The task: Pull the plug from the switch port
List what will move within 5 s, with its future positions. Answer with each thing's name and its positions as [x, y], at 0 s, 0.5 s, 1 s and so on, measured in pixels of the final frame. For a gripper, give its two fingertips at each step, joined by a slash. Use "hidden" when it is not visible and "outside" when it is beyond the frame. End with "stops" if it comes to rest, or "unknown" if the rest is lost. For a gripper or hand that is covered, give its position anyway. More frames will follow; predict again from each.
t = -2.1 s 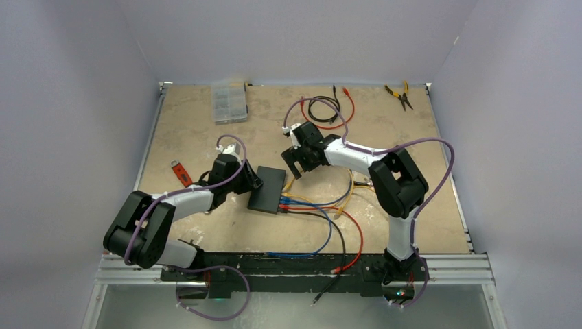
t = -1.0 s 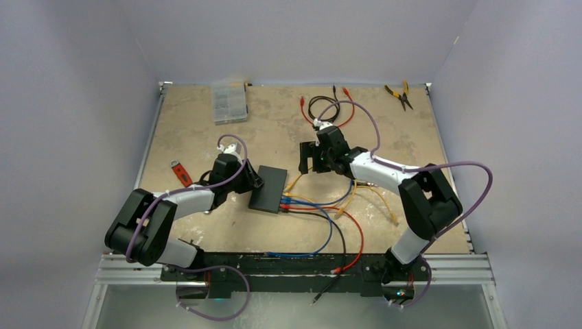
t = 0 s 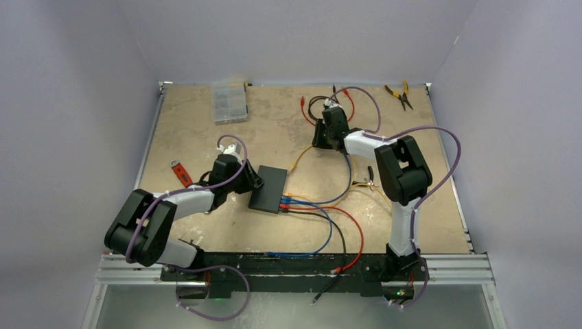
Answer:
robot's right gripper: [313, 144]/[320, 144] [304, 136]/[313, 136] [306, 138]/[306, 138] [312, 148]/[326, 146] [332, 155]/[351, 154] [337, 142]/[355, 144] [346, 150]/[356, 150] [352, 150]/[352, 150] [353, 151]/[353, 151] [366, 132]/[366, 132] [353, 140]/[361, 141]

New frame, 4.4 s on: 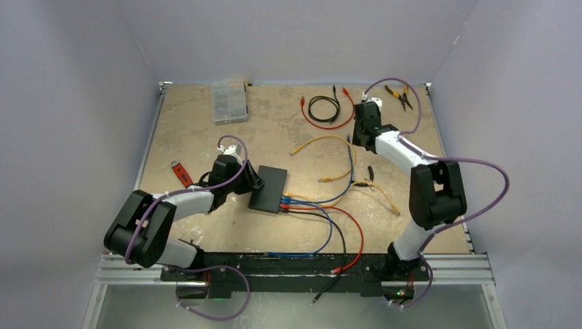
yellow network cable: [331, 155] [331, 155] [332, 155] [334, 147] [338, 129] [337, 105] [335, 89] [328, 90] [331, 91] [331, 95] [329, 102]
blue network cable: [331, 183] [331, 183] [331, 183] [331, 181] [329, 175] [324, 168] [322, 166] [326, 177] stops
robot's right gripper: [361, 140]/[361, 140] [360, 132]/[365, 132] [351, 149]/[357, 150] [355, 148]/[355, 148] [361, 128]/[361, 128] [364, 111]/[364, 111] [364, 92]/[364, 92] [351, 94]/[351, 94] [346, 103]/[346, 103] [344, 106]/[344, 106] [341, 99]/[345, 111]

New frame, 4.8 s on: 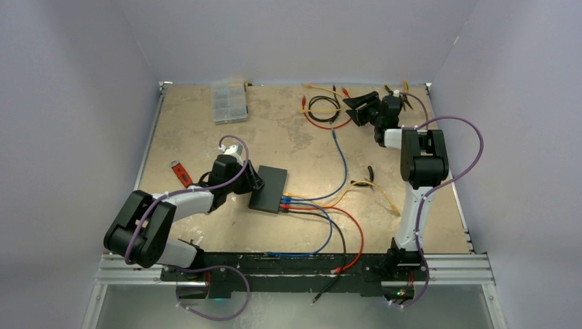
robot's right gripper: [344, 100]/[346, 110] [337, 109]/[344, 119] [314, 134]/[326, 136] [290, 170]/[301, 168] [288, 187]/[295, 186] [287, 192]/[291, 192] [283, 194]/[286, 193] stops

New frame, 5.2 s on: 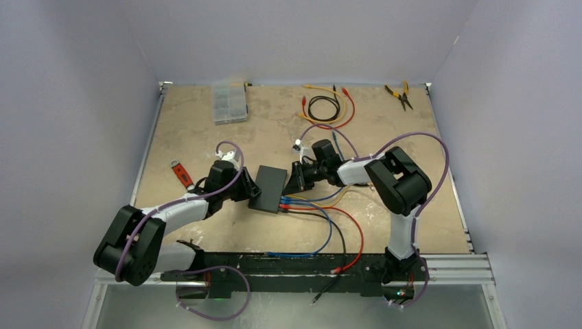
yellow network cable: [346, 195] [346, 195] [347, 196] [348, 196] [350, 196] [347, 190] [347, 185] [348, 184] [348, 184] [349, 184] [340, 175]
robot's right gripper: [283, 194]/[285, 193] [284, 194]/[286, 193] [286, 194]/[287, 194] [291, 195]/[292, 195] [294, 189]/[294, 189] [280, 177]/[281, 177] [289, 168]/[290, 168] [300, 159]/[311, 157] [310, 171]/[317, 169] [313, 172]/[313, 172] [305, 158]/[305, 158]

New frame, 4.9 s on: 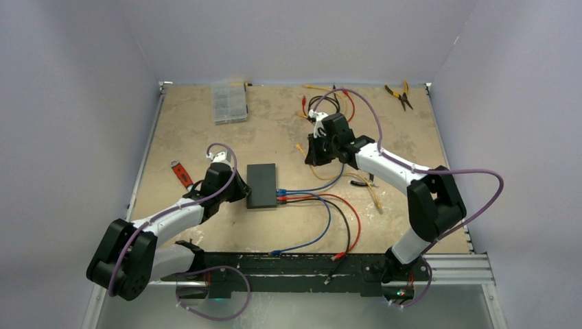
yellow network cable: [343, 177] [324, 161] [314, 150] [308, 138] [304, 134] [312, 147] [315, 152] [299, 133] [296, 120] [292, 107] [313, 104]
robot's left gripper: [247, 189]/[250, 188] [246, 190]/[251, 188] [244, 192]/[254, 189] [244, 192]/[258, 188] stops
robot's right gripper: [307, 161]/[307, 161] [300, 144]/[300, 144] [295, 131]/[295, 131] [291, 120]/[291, 120] [285, 110]/[285, 110] [290, 120]/[290, 120] [287, 136]/[287, 136] [280, 115]/[280, 115] [275, 99]/[275, 99] [283, 89]/[283, 89] [309, 73]/[309, 73]

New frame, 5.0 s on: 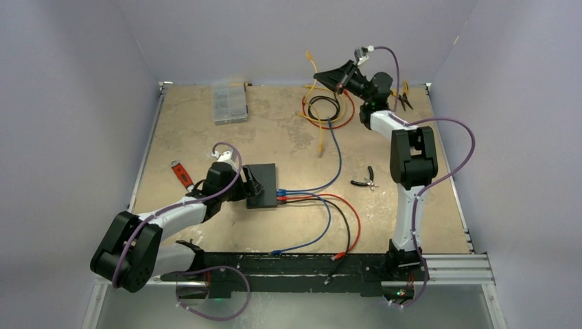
yellow network cable: [313, 104] [323, 111] [327, 116] [326, 128] [326, 128] [325, 127] [317, 121] [316, 119] stops
robot's right gripper: [314, 76]/[314, 76] [327, 83]/[327, 83] [338, 86]/[338, 90] [344, 93]/[350, 100] [314, 149]/[324, 151] [303, 162]/[312, 163] [294, 121]/[305, 122] [299, 120]/[314, 120] [297, 143]/[311, 141] [298, 145]/[304, 140] [301, 147]/[301, 140]

